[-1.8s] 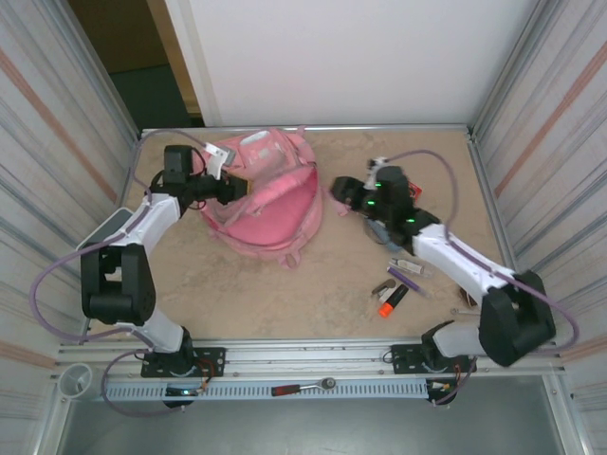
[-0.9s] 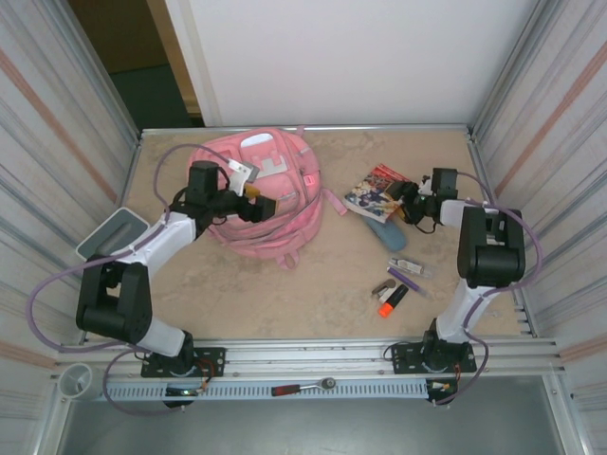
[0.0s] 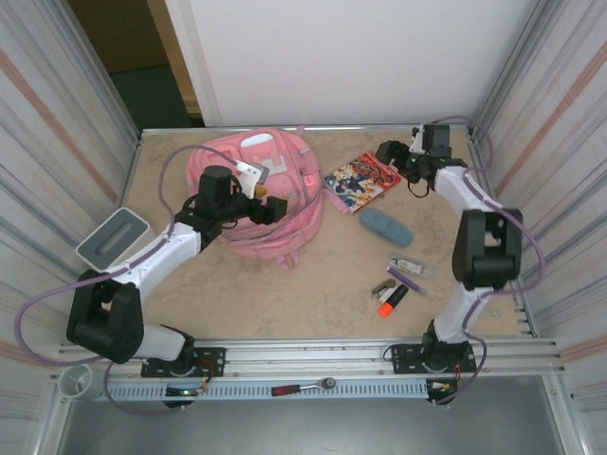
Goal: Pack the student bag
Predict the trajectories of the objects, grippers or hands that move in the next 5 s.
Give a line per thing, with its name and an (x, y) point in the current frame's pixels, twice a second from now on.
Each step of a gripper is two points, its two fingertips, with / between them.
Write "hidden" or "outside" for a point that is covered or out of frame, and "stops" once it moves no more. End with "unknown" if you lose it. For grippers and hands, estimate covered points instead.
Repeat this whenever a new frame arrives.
pink backpack: (255, 193) (255, 193) (252, 192) (247, 188) (242, 183) (234, 180) stops
red comic book: (362, 182) (362, 181) (349, 190) (339, 194) (328, 198) (321, 209) (320, 212) (308, 243) (309, 243) (311, 236) (312, 206)
robot's left gripper: (268, 192)/(288, 203) (292, 217)/(311, 226) (282, 224)/(303, 233) (261, 212)/(283, 218) (257, 206)/(280, 213) (256, 207)/(279, 213) (273, 236)/(295, 241) (271, 251)/(292, 252) (282, 252)/(297, 253) (280, 251)/(300, 252) (280, 216)/(292, 214)
robot's right gripper: (378, 155)/(396, 166) (373, 168)/(392, 176) (356, 196)/(371, 200) (372, 185)/(390, 191) (344, 210)/(359, 213) (336, 182)/(357, 183) (323, 202)/(338, 201) (323, 233)/(338, 233) (320, 238)/(328, 239) (336, 233)/(337, 233) (328, 199)/(329, 199)

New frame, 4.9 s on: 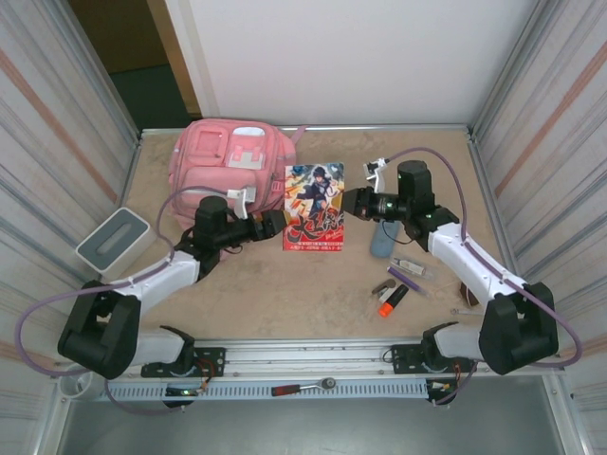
pink backpack: (232, 180) (232, 180) (232, 180) (232, 180) (233, 181) (236, 182) (241, 184) (246, 186) (249, 187) stops
red comic book: (314, 207) (306, 205) (299, 202) (302, 198) (332, 203) (348, 207) (344, 212) (341, 218) (341, 221) (324, 218) (296, 205)
robot's left gripper: (275, 221)/(290, 218) (289, 210)/(290, 210) (288, 206)/(288, 207) (278, 199)/(282, 200) (218, 181)/(245, 193) (198, 193)/(218, 212) (260, 192)/(275, 213) (254, 200)/(267, 221) (261, 206)/(267, 215) (240, 172)/(241, 173) (241, 167)/(242, 167)
robot's right gripper: (334, 201)/(335, 202) (325, 198)/(329, 200) (308, 200)/(317, 202) (310, 193)/(311, 193) (359, 196)/(361, 197) (358, 202)/(360, 204) (353, 205)/(355, 207) (348, 213)/(351, 215) (348, 214)/(350, 215) (346, 212)/(348, 214) (287, 194)/(289, 196)

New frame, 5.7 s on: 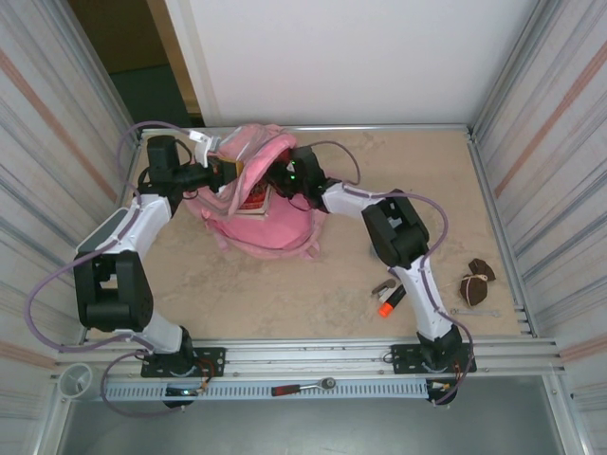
pink backpack: (259, 192) (264, 194) (269, 196) stops
robot's left gripper: (242, 165)/(243, 166) (259, 183)/(260, 184) (305, 182)/(317, 190) (223, 235)/(245, 229) (232, 240)/(247, 231) (244, 231)/(247, 228) (244, 228)/(245, 227) (244, 228)/(244, 227) (243, 227)/(244, 226) (244, 228)/(244, 228) (239, 230)/(240, 230)
robot's right gripper: (259, 172)/(267, 180) (311, 191)/(322, 197) (345, 225)/(360, 230) (332, 230)/(341, 231) (332, 214)/(339, 215) (324, 224)/(338, 221) (279, 268)/(290, 255) (256, 255)/(267, 244) (255, 243)/(264, 236) (265, 239)/(265, 239) (289, 250)/(289, 250)

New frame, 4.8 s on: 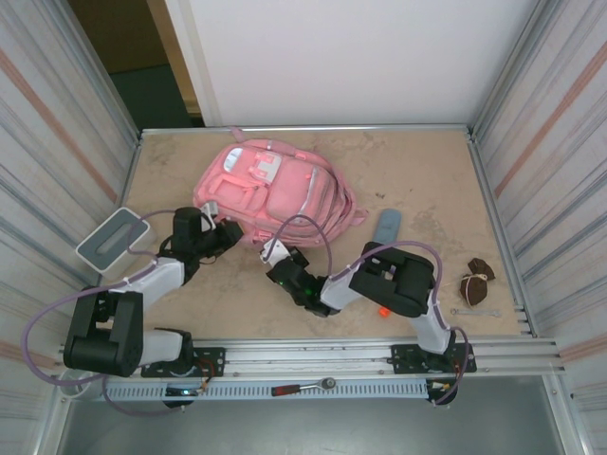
pink backpack: (274, 192) (271, 193) (267, 197) (266, 197) (268, 197) (269, 197) (268, 197) (267, 197) (267, 197) (267, 198) (264, 201)
robot's left gripper: (242, 230)/(243, 229) (237, 232)/(237, 231) (227, 235)/(234, 230) (221, 218)/(243, 219) (287, 236)/(297, 257) (299, 238)/(300, 243) (296, 237)/(297, 239) (291, 235)/(292, 237) (300, 234)/(307, 253) (316, 232)/(319, 244) (308, 241)/(308, 242)
robot's right gripper: (276, 246)/(276, 246) (304, 251)/(304, 251) (318, 255)/(318, 255) (317, 246)/(317, 246) (322, 243)/(322, 243) (325, 243)/(325, 243) (332, 238)/(332, 238) (340, 228)/(340, 228) (337, 230)/(337, 230) (337, 232)/(337, 232) (346, 227)/(346, 227)

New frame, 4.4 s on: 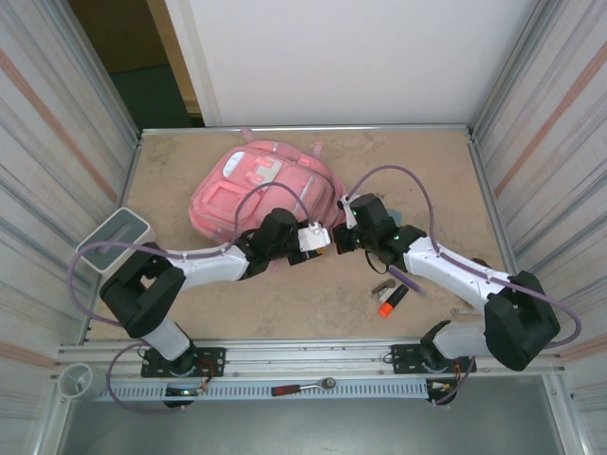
pink backpack: (267, 197) (265, 200) (263, 203) (263, 204) (260, 207) (258, 210) (259, 210) (260, 210) (258, 213) stops
robot's left gripper: (316, 230)/(321, 246) (312, 239)/(312, 240) (293, 240)/(296, 249) (319, 224)/(326, 242) (317, 236)/(318, 237) (292, 253)/(293, 254) (295, 239)/(304, 254) (317, 233)/(322, 242) (309, 241)/(310, 242) (301, 240)/(302, 241) (300, 241)/(301, 243)
robot's right gripper: (336, 231)/(336, 231) (343, 229)/(343, 229) (342, 219)/(342, 219) (338, 219)/(338, 219) (338, 222)/(338, 222) (328, 221)/(328, 221) (335, 216)/(335, 216) (335, 219)/(335, 219) (334, 221)/(334, 221) (327, 222)/(327, 222) (315, 230)/(315, 230)

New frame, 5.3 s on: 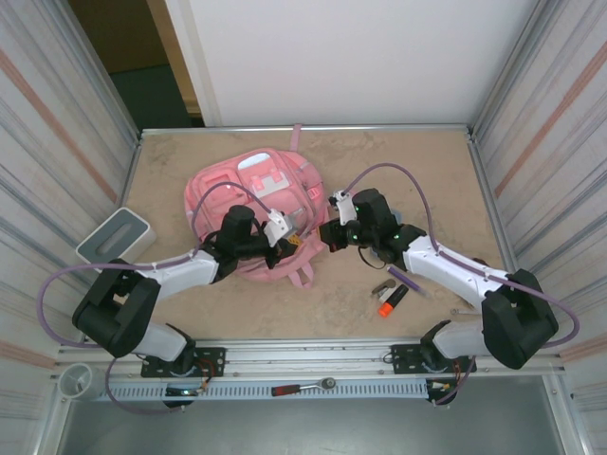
robot's left gripper: (300, 241)/(301, 243) (300, 242)/(301, 244) (303, 246)/(303, 247) (303, 248)/(305, 252) (284, 204)/(300, 223) (291, 214)/(303, 228) (290, 214)/(291, 215) (272, 201)/(273, 202) (263, 192)/(264, 193) (267, 196)/(268, 197) (266, 200)/(267, 200)
robot's right gripper: (319, 229)/(319, 229) (306, 247)/(313, 243) (318, 205)/(335, 210) (316, 210)/(318, 211) (312, 209)/(313, 209) (312, 208)/(312, 208) (319, 206)/(329, 208) (308, 234)/(320, 227) (303, 215)/(312, 212) (291, 209)/(302, 209) (308, 218)/(318, 219)

